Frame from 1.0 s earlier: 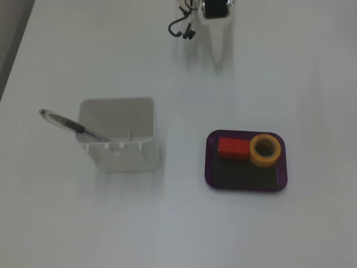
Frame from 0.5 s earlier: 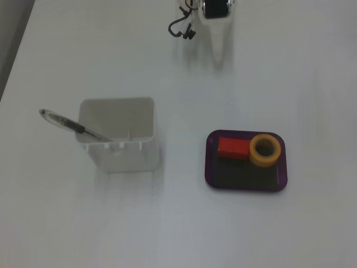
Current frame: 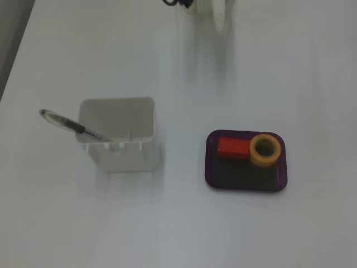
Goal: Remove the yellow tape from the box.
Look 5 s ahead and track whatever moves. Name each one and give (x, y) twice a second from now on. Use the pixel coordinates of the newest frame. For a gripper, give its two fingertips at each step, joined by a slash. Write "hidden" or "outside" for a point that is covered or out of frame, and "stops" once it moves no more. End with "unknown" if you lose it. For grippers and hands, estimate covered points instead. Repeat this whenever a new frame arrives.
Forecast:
yellow tape roll: (265, 150) (265, 150) (265, 150) (265, 151) (265, 153) (265, 153) (263, 149) (264, 146) (272, 120) (236, 95) (221, 89)
gripper: (221, 39)/(221, 39) (231, 72)/(235, 78) (256, 103)/(264, 112) (257, 123)/(266, 133) (258, 132)/(266, 142) (258, 135)/(262, 140) (257, 133)/(260, 137) (257, 133)/(257, 133) (267, 113)/(268, 113) (224, 85)/(224, 85) (217, 80)/(217, 80)

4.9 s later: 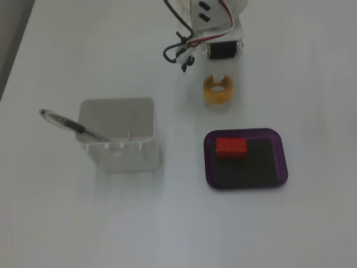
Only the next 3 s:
yellow tape roll: (218, 89) (235, 89) (235, 95) stops
gripper: (219, 79)/(219, 79) (233, 79)/(233, 79) (234, 79)/(236, 84) (227, 54)/(229, 59) (219, 40)/(220, 42) (215, 54)/(217, 57) (215, 53)/(215, 53)

